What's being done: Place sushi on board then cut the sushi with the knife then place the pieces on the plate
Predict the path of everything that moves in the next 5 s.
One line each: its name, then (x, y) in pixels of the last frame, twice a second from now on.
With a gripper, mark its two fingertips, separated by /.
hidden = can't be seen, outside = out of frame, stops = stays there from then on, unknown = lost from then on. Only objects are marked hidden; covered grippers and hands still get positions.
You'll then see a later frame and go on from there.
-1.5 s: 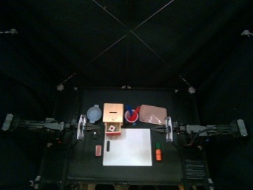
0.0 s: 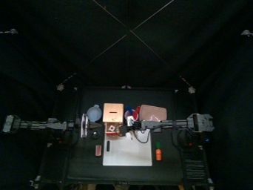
robot's left gripper: (100, 125)/(100, 125) (98, 122)/(98, 122) (98, 118)/(98, 118) (96, 117)/(96, 117) stops
robot's right gripper: (124, 128)/(124, 128) (119, 126)/(119, 126) (114, 126)/(112, 123) (115, 129)/(111, 123) (115, 131)/(110, 124) (115, 130)/(109, 124) (114, 130)/(109, 124) (114, 131)/(109, 125) (113, 129)/(108, 124) (115, 125)/(111, 119) (121, 126)/(119, 118)

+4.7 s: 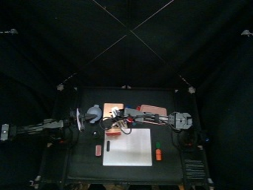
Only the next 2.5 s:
white sushi piece with red center: hidden (127, 128) (129, 130) (132, 133) (134, 134) hidden
robot's right gripper: (116, 125)/(113, 118) (125, 127)/(123, 120) (131, 132)/(131, 124) (131, 135)/(132, 128) stops

